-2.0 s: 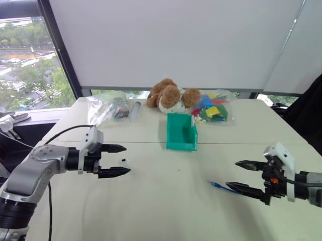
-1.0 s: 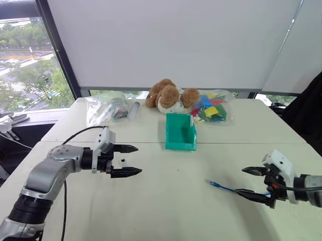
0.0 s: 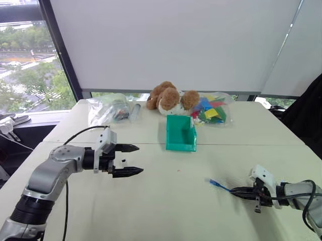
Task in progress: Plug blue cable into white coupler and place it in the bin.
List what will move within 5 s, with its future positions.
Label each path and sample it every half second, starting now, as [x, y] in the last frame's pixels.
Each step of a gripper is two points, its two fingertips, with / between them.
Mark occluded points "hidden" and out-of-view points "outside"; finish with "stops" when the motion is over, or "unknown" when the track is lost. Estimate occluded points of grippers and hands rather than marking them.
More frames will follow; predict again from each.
blue network cable: [242, 193] [209, 186] [188, 189] [189, 189] [189, 189] [191, 186] [195, 170] [200, 140] [199, 138] [205, 130] [212, 121]
left gripper: [140, 149]/[144, 170] [140, 148]/[144, 169] [145, 150]/[148, 172] [163, 167]/[161, 190] [162, 176]/[160, 195] [162, 180]/[161, 189] [164, 169]/[164, 173] [167, 146]/[167, 150] [167, 146]/[167, 150] [157, 144]/[158, 153] [130, 140]/[134, 161]
right gripper: [230, 189]/[229, 192] [200, 184]/[199, 187] [178, 183]/[178, 190] [189, 170]/[186, 191] [193, 166]/[187, 186] [192, 165]/[186, 185] [185, 161]/[181, 177] [168, 150]/[170, 155] [169, 144]/[170, 149] [171, 141]/[171, 145] [175, 140]/[176, 143]

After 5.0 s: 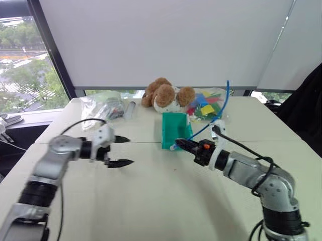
blue network cable: [212, 121] [201, 121] [200, 122] [194, 131] [184, 141] [181, 150] [179, 158] [170, 162] [160, 165] [162, 166] [162, 162]
white coupler: [120, 164] [121, 163] [120, 163] [150, 168] [173, 183] stops
left gripper: [130, 140]/[134, 161] [118, 152]/[123, 169] [124, 157]/[128, 172] [155, 167]/[156, 176] [179, 185]/[178, 192] stops
right gripper: [175, 140]/[176, 143] [167, 146]/[167, 149] [166, 147]/[166, 149] [170, 154]/[169, 157] [170, 165]/[170, 169] [170, 170]/[169, 173] [170, 174]/[169, 177] [169, 175]/[168, 178] stops

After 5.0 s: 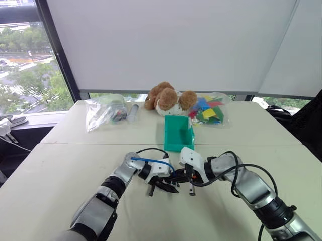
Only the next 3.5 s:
blue network cable: [162, 162] [160, 162] [161, 160] [160, 161] [163, 160] [180, 112] [177, 104] [168, 112]
white coupler: [174, 184] [172, 185] [171, 185] [171, 185] [171, 187] [174, 145] [172, 136] [174, 134]
left gripper: [180, 186]/[179, 193] [178, 187]/[177, 193] [177, 187]/[176, 194] [177, 185]/[176, 193] [161, 165]/[161, 185] [149, 150]/[154, 168] [144, 148]/[152, 165] [143, 147]/[151, 164]
right gripper: [167, 175]/[167, 179] [166, 176]/[165, 179] [165, 176]/[165, 179] [165, 176]/[165, 179] [166, 178]/[166, 182] [175, 134]/[174, 138] [175, 125]/[174, 128] [193, 103]/[183, 113]

